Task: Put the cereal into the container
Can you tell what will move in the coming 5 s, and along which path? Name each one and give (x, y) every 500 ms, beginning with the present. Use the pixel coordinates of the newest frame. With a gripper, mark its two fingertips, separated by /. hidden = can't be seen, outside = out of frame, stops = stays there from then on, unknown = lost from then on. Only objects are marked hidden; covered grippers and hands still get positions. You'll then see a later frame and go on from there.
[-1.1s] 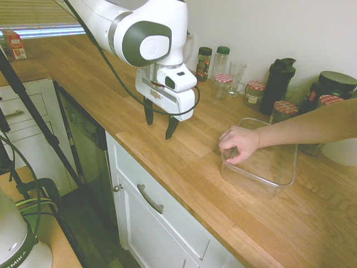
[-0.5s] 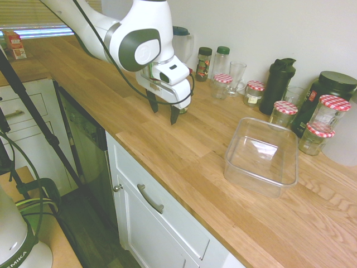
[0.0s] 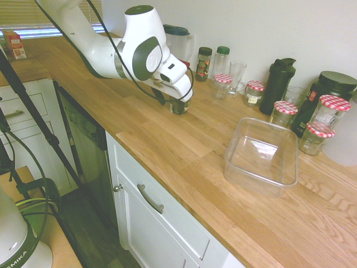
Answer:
green can: (180, 102) (180, 102) (179, 100) (180, 100) (191, 91) (221, 87) (252, 100) (265, 137) (259, 152) (260, 157) (261, 158)
gripper: (181, 110)/(165, 102) (185, 106)/(169, 98) (187, 102)/(171, 95) (187, 102)/(172, 95) (195, 93)/(182, 86) (232, 71)/(215, 65) (261, 103)/(243, 93) (276, 141)/(257, 126) (268, 156)/(251, 141) (268, 161)/(252, 146) (270, 162)/(252, 145)

